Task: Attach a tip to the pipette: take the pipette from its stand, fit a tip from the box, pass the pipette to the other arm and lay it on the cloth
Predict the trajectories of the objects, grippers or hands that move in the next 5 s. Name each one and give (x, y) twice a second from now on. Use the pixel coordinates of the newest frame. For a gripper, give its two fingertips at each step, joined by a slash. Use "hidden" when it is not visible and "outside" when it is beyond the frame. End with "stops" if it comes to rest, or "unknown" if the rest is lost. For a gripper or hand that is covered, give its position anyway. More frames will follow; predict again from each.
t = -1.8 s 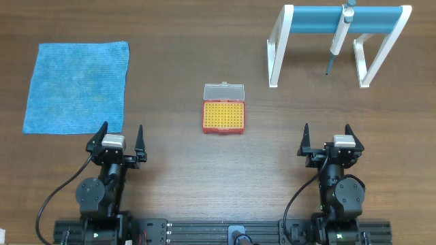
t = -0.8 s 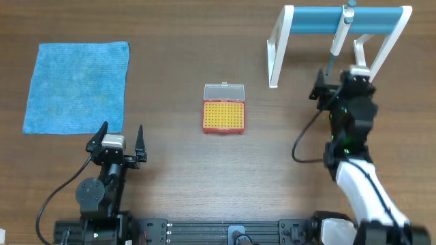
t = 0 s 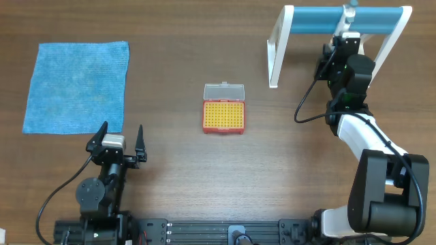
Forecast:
white and blue pipette: (339, 37) (348, 48) (283, 77) (230, 97) (224, 96) (223, 95) (223, 95) (223, 97) (221, 93) (218, 81) (213, 79)
robot's right gripper: (328, 44)/(332, 44) (336, 37)/(340, 37) (239, 98)/(242, 96) (214, 96)/(217, 94) (214, 97)/(217, 95) (213, 96)/(215, 94) (212, 95)/(215, 93) (212, 99)/(215, 97) (213, 101)/(216, 99) (215, 100)/(218, 98) (213, 102)/(215, 100)

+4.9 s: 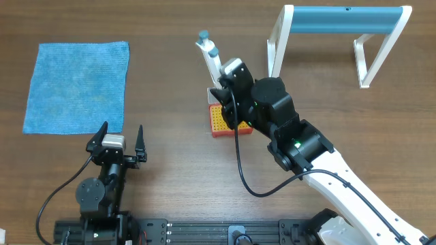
white and blue pipette: (216, 71) (205, 99) (198, 115) (196, 112) (168, 102) (68, 71) (76, 79) (74, 84) (73, 89) stops
yellow pipette tip: hidden (217, 161) (212, 181) (211, 178) (183, 163) (75, 112) hidden hidden (65, 135) stops
robot's left gripper: (106, 120)/(139, 123) (136, 124)/(158, 131) (173, 103)/(171, 103) (200, 88)/(200, 91) (191, 88)/(192, 87) (63, 59)/(69, 58) (77, 72)/(82, 72) (26, 37)/(59, 29) (99, 144)/(128, 139) (91, 122)/(129, 122) (108, 121)/(142, 122)
robot's right gripper: (213, 86)/(216, 84) (197, 108)/(199, 107) (189, 136)/(191, 135) (186, 136)/(188, 135) (209, 150)/(230, 150) (257, 140)/(281, 151) (255, 130)/(277, 145) (277, 115)/(303, 127) (363, 195)/(404, 199) stops

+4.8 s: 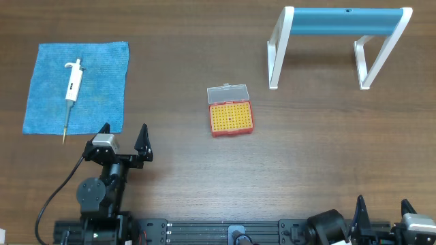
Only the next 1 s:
robot's right gripper: (362, 196)/(403, 201) (375, 167)/(417, 172) (309, 126)/(340, 125)

